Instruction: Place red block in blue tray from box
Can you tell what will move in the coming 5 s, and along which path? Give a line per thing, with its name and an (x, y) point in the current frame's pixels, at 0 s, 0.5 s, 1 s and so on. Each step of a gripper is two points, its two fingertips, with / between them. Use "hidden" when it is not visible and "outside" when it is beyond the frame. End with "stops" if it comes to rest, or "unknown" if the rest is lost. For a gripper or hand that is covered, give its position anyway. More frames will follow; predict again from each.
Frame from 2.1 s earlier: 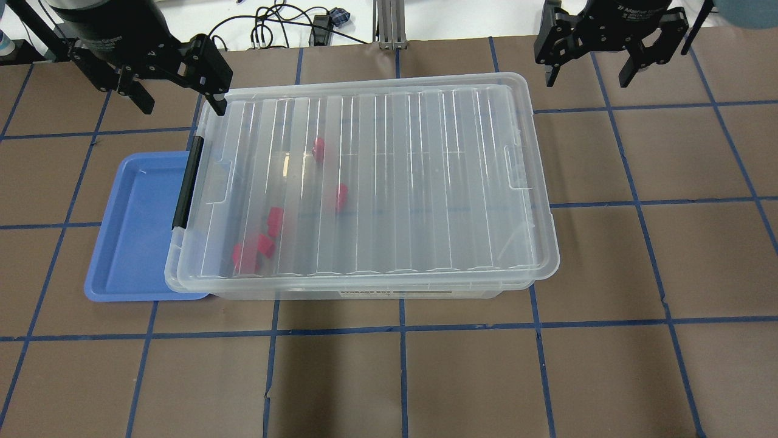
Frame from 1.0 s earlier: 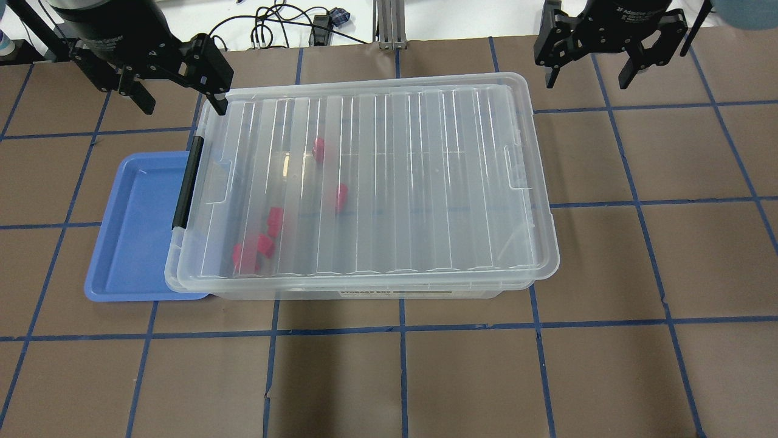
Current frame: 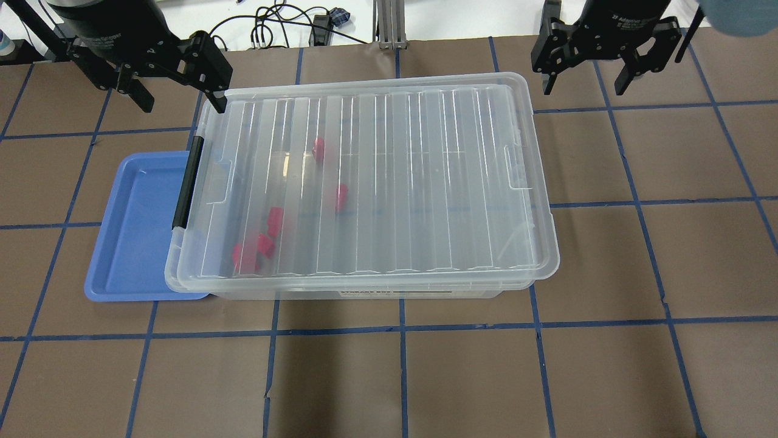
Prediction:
clear plastic lid: (363, 183) (363, 183) (363, 183) (363, 183) (385, 183) (411, 182) (432, 181) (462, 179) (476, 179) (486, 179) (492, 179)
robot's left gripper: (154, 107)/(221, 107) (153, 107)/(220, 107) (153, 108)/(220, 109) (153, 108)/(220, 109) (155, 110)/(221, 110) (157, 113)/(223, 113) (167, 127)/(228, 127) (185, 140)/(242, 142) (200, 147)/(252, 149) (215, 162)/(264, 165) (244, 182)/(287, 186)
robot's right gripper: (542, 105)/(605, 106) (526, 141)/(581, 141) (522, 153)/(574, 153) (523, 162)/(575, 162) (543, 157)/(596, 157) (567, 153)/(621, 155) (600, 153)/(656, 156) (615, 150)/(671, 151) (636, 149)/(693, 151) (650, 148)/(708, 151) (633, 105)/(695, 108)

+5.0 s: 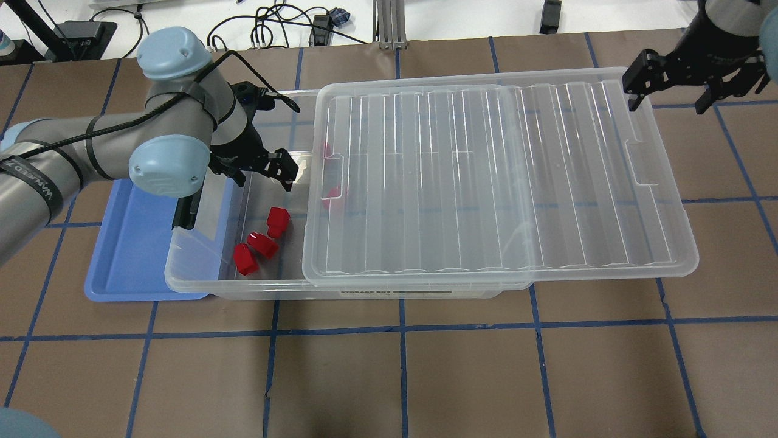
red block: (277, 221) (277, 221) (277, 221) (277, 221) (275, 218) (249, 188) (205, 139) (140, 155) (143, 193) (162, 207) (166, 207)
robot's left gripper: (244, 182)/(287, 185) (252, 195)/(293, 198) (256, 211)/(297, 212) (261, 216)/(298, 217) (271, 214)/(285, 214) (255, 175)/(271, 175) (210, 132)/(227, 131) (138, 151)/(153, 151) (142, 189)/(155, 190) (151, 202)/(167, 203) (128, 191)/(166, 193)
robot's right gripper: (634, 107)/(696, 110) (588, 75)/(653, 80) (577, 87)/(645, 92) (559, 94)/(627, 98) (557, 97)/(624, 100) (576, 96)/(643, 98) (671, 97)/(738, 98) (687, 120)/(751, 122) (690, 156)/(751, 157) (681, 169)/(739, 171) (673, 172)/(730, 174)

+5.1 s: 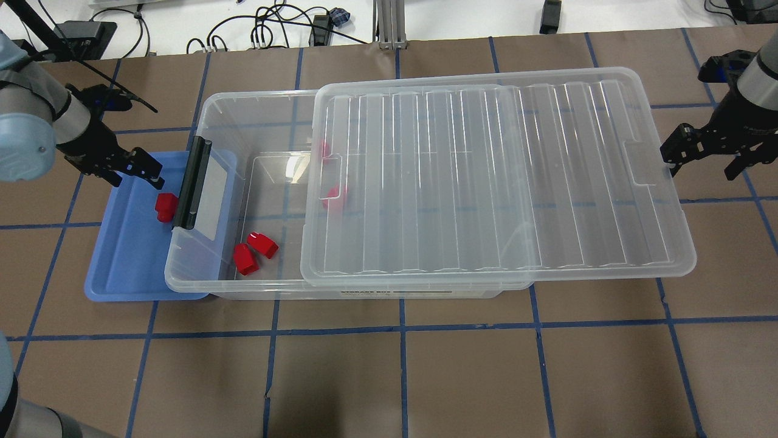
clear plastic lid: (490, 179) (460, 180) (430, 182) (407, 183) (391, 185) (379, 186) stops
robot's left gripper: (122, 185)/(161, 187) (116, 156)/(162, 156) (140, 127)/(197, 128) (157, 123)/(221, 124) (155, 125)/(221, 125) (162, 115)/(228, 111) (167, 121)/(232, 118) (170, 129)/(234, 125) (160, 120)/(226, 115) (165, 123)/(230, 118) (167, 125)/(232, 120)
robot's right gripper: (670, 173)/(726, 175) (642, 171)/(697, 171) (604, 172)/(657, 168) (577, 173)/(629, 167) (559, 176)/(610, 168) (565, 147)/(619, 138) (540, 106)/(602, 99) (533, 97)/(597, 91) stops

